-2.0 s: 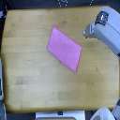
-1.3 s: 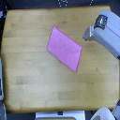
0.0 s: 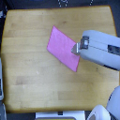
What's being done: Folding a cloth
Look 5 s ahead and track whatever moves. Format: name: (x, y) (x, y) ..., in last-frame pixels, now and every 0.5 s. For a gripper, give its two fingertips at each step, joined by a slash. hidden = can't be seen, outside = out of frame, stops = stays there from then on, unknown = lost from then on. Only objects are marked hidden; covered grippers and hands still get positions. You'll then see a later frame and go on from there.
pink cloth: (65, 49) (65, 49) (65, 49) (65, 49) (65, 49) (65, 49) (65, 49) (65, 48) (63, 46) (60, 43) (56, 40)
robot gripper: (75, 54)/(86, 55) (74, 57)/(85, 58) (74, 58)/(85, 58) (75, 59)/(83, 59) (75, 59)/(82, 60) (76, 59)/(81, 60) (77, 59)/(79, 59) (77, 58)/(78, 58) (76, 51)/(77, 51) (68, 42)/(69, 42) (60, 37)/(61, 37)

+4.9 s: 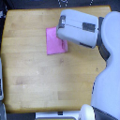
pink cloth: (56, 40) (55, 40) (54, 40) (53, 40) stops
robot gripper: (61, 37)/(62, 37) (56, 38)/(57, 38) (51, 38)/(52, 39) (49, 41)/(50, 42) (48, 42)/(49, 42) (47, 43)/(49, 43) (45, 43)/(51, 43) (43, 40)/(52, 41) (42, 36)/(52, 37) (40, 33)/(52, 34) (47, 30)/(59, 31)

